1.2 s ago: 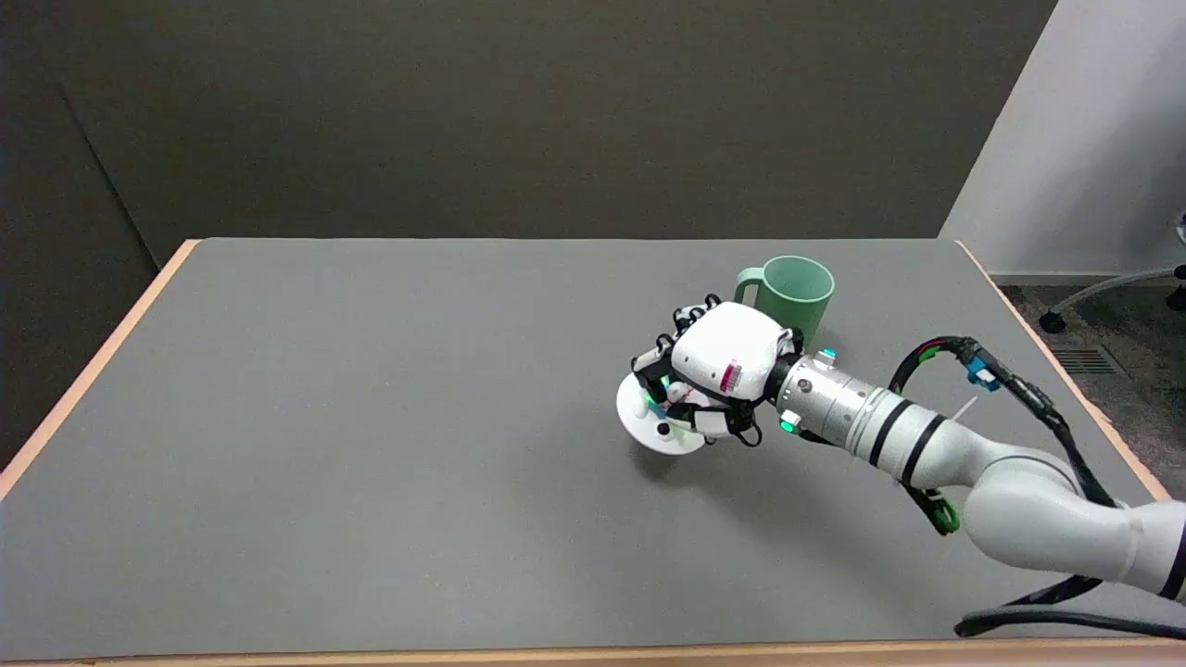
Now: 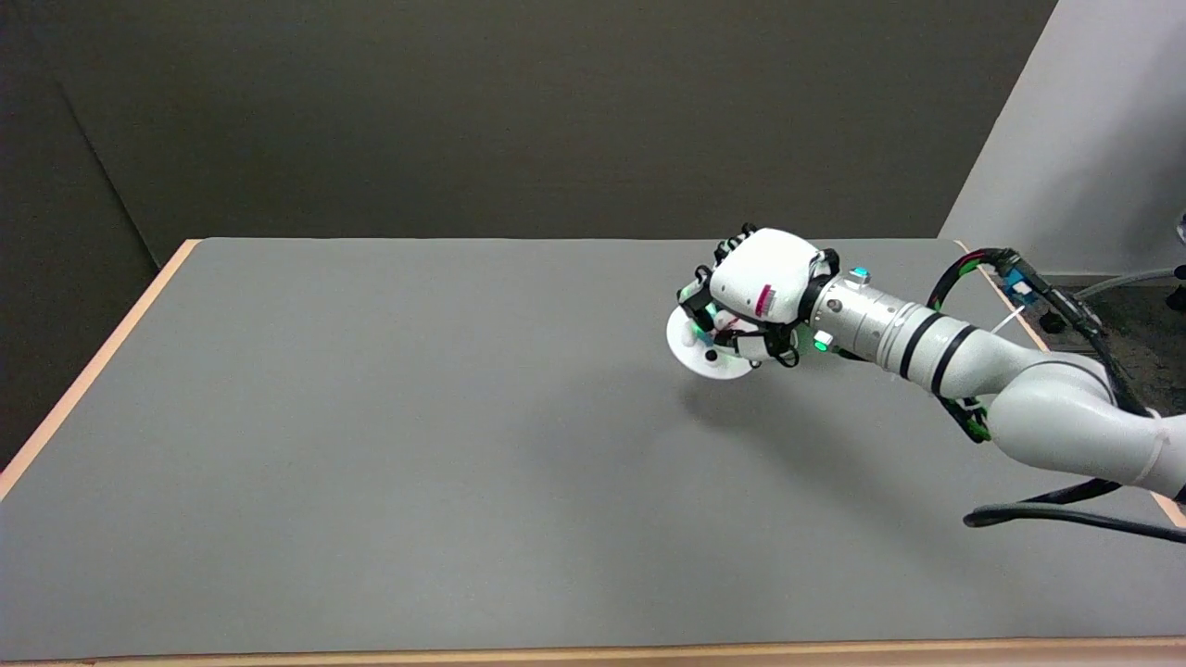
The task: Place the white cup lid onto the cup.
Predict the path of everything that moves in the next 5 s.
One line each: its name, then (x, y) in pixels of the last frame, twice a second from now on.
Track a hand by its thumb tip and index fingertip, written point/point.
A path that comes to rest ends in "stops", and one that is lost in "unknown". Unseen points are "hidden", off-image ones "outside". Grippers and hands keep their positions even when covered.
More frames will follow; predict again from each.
white cup lid: (715, 337) (724, 315) (737, 296) (758, 282) (766, 269) (776, 261) (788, 258) (799, 259) (803, 260) stops
white robot hand: (719, 337)/(706, 324) (728, 314)/(715, 301) (741, 293)/(728, 281) (762, 278)/(749, 267) (770, 264)/(757, 253) (780, 255)/(767, 245) (792, 252)/(779, 243) (802, 253)/(789, 244) stops

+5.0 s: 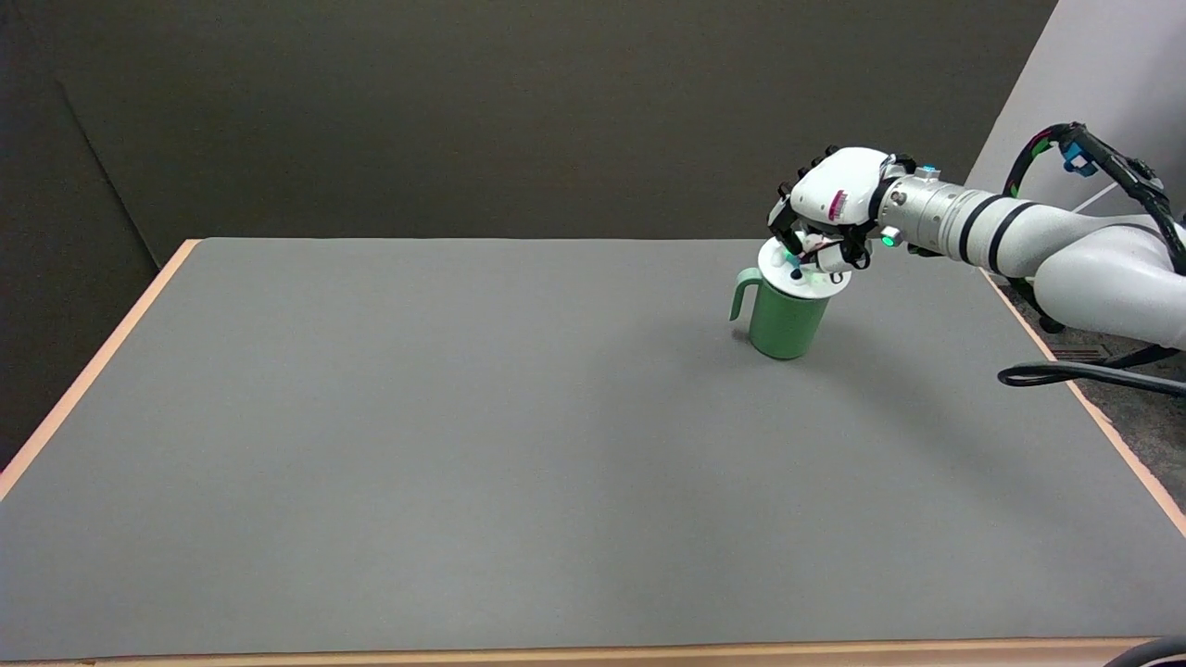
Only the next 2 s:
white robot hand: (808, 258)/(795, 248) (807, 262)/(776, 247) (808, 265)/(762, 233) (837, 234)/(795, 199) (873, 195)/(838, 160)

